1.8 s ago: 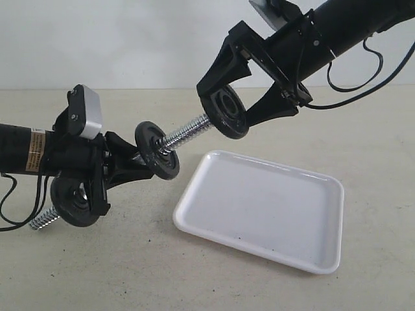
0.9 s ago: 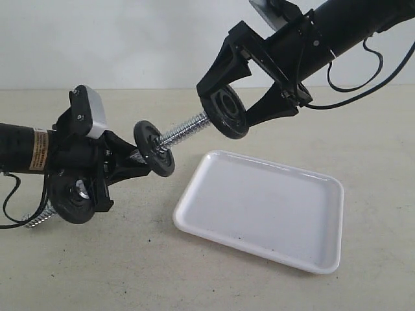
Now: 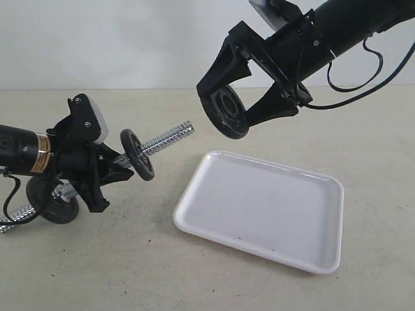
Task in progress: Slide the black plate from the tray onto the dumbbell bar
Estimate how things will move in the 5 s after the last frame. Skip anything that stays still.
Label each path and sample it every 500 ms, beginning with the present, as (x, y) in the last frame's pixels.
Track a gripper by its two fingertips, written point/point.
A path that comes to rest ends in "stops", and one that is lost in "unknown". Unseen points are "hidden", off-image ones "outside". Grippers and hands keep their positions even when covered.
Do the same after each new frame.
black weight plate: (224, 110) (224, 111) (231, 118) (234, 122) (234, 122) (234, 122) (234, 122) (234, 122) (234, 122) (215, 129) (191, 137)
chrome dumbbell bar with plates: (95, 177) (119, 182) (121, 182) (124, 182) (122, 177) (102, 173) (74, 167) (53, 204) (54, 210) (57, 206) (60, 203)
robot's left gripper: (129, 161)/(134, 173) (152, 163)/(158, 175) (153, 163)/(159, 176) (157, 166)/(160, 181) (156, 163)/(160, 177) (126, 149)/(137, 157) (93, 136)/(105, 143) (74, 172)/(86, 182) (73, 183)/(84, 196) (87, 179)/(93, 194) (87, 179)/(93, 194)
robot's right gripper: (199, 95)/(238, 122) (199, 96)/(238, 121) (207, 106)/(246, 125) (209, 111)/(247, 129) (209, 111)/(247, 129) (209, 112)/(247, 129) (209, 112)/(247, 129) (209, 112)/(247, 129) (209, 113)/(247, 128) (195, 108)/(232, 125) (165, 132)/(202, 147)

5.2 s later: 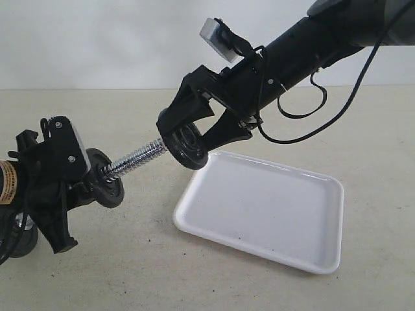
black weight plate: (184, 140) (169, 136) (161, 141) (160, 154) (166, 153) (169, 149) (169, 146) stops
robot's left gripper: (87, 179)/(93, 195) (88, 179)/(93, 195) (89, 180)/(94, 196) (89, 180)/(94, 196) (89, 180)/(94, 196) (89, 180)/(94, 196) (90, 181)/(95, 197) (93, 173)/(99, 189) (93, 174)/(99, 190) stops
robot's right gripper: (160, 130)/(196, 146) (154, 125)/(188, 142) (147, 138)/(178, 144) (146, 160)/(171, 151) (149, 163)/(170, 149) (158, 157)/(178, 143) (155, 153)/(175, 141) stops

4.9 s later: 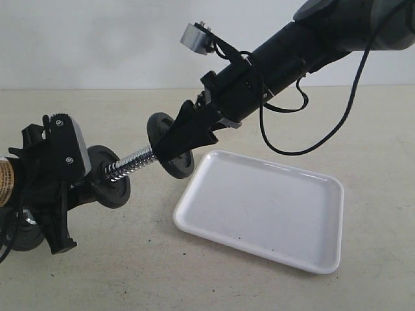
black weight plate: (171, 146) (170, 145) (168, 145) (170, 145) (199, 142) (208, 140) (205, 140) (204, 138) (197, 132) stops
chrome dumbbell bar with plates: (65, 198) (64, 184) (67, 183) (68, 183) (73, 183) (84, 194) (85, 200) (85, 198) (85, 201) (85, 205) (85, 205)
robot's left gripper: (95, 176)/(100, 193) (93, 161)/(99, 178) (98, 160)/(105, 177) (99, 160)/(105, 177) (101, 160)/(108, 176) (121, 178)/(125, 194) (120, 181)/(125, 198) (118, 176)/(123, 193) (118, 181)/(124, 196) (117, 184)/(124, 199) (117, 184)/(124, 199)
robot's right gripper: (156, 154)/(175, 141) (157, 154)/(176, 141) (155, 152)/(174, 140) (155, 152)/(174, 140) (190, 145)/(210, 135) (198, 150)/(217, 138) (192, 145)/(211, 135) (184, 135)/(208, 133) (180, 129)/(207, 134) stops

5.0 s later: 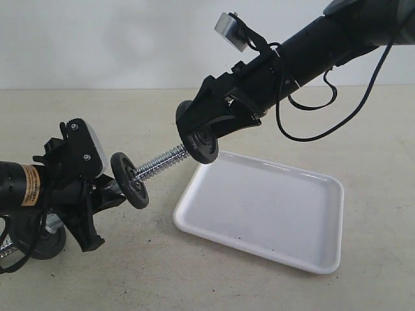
black weight plate: (197, 132) (198, 133) (200, 135) (200, 135) (199, 134) (195, 130) (193, 127) (193, 127) (189, 122) (190, 124) (191, 127)
chrome dumbbell bar with plates: (85, 205) (84, 204) (83, 200) (85, 198) (87, 187) (88, 189) (88, 190) (88, 190) (86, 186) (87, 189) (87, 190)
robot's left gripper: (117, 184)/(124, 199) (114, 178)/(122, 191) (113, 177)/(120, 191) (118, 179)/(124, 193) (119, 165)/(126, 180) (120, 167)/(126, 182) (120, 167)/(127, 182) (121, 168)/(127, 183) (118, 161)/(125, 177) (120, 165)/(126, 181) (121, 167)/(126, 182)
robot's right gripper: (179, 128)/(207, 134) (180, 130)/(207, 135) (183, 133)/(209, 136) (183, 133)/(209, 136) (183, 133)/(209, 136) (178, 128)/(203, 130) (177, 126)/(201, 127) (178, 127)/(201, 126) stops

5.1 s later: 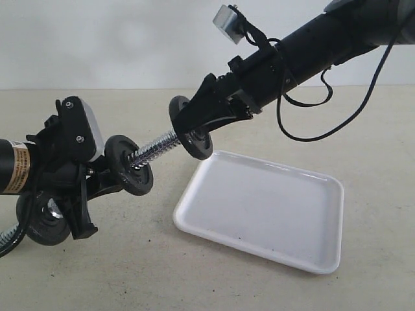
black weight plate: (191, 128) (171, 141) (168, 141) (144, 154) (150, 148) (150, 155) (166, 153) (182, 149) (195, 141) stops
chrome dumbbell bar with plates: (88, 190) (98, 184) (98, 183) (95, 186) (106, 195) (109, 201) (127, 194) (146, 186) (161, 175) stops
robot's left gripper: (121, 166)/(127, 183) (132, 163)/(137, 180) (132, 161)/(137, 178) (115, 160)/(122, 175) (141, 165)/(152, 174) (109, 187)/(122, 193) (101, 191)/(115, 195) (161, 166)/(174, 170) (213, 92)/(245, 99) (216, 70)/(238, 79) outside/(196, 0)
robot's right gripper: (176, 126)/(198, 127) (156, 142)/(180, 139) (155, 140)/(179, 138) (142, 125)/(173, 130) (154, 120)/(186, 116) (190, 66)/(222, 72) (203, 39)/(227, 52) (202, 36)/(226, 52) (202, 35)/(226, 52) (202, 35)/(226, 53) (197, 13)/(222, 48)

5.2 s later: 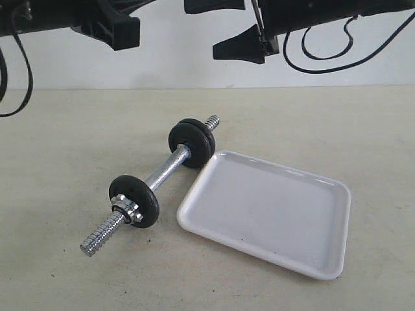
robot's right gripper: (179, 12)/(207, 56) (157, 24)/(159, 27) outside outside outside outside outside outside outside outside outside

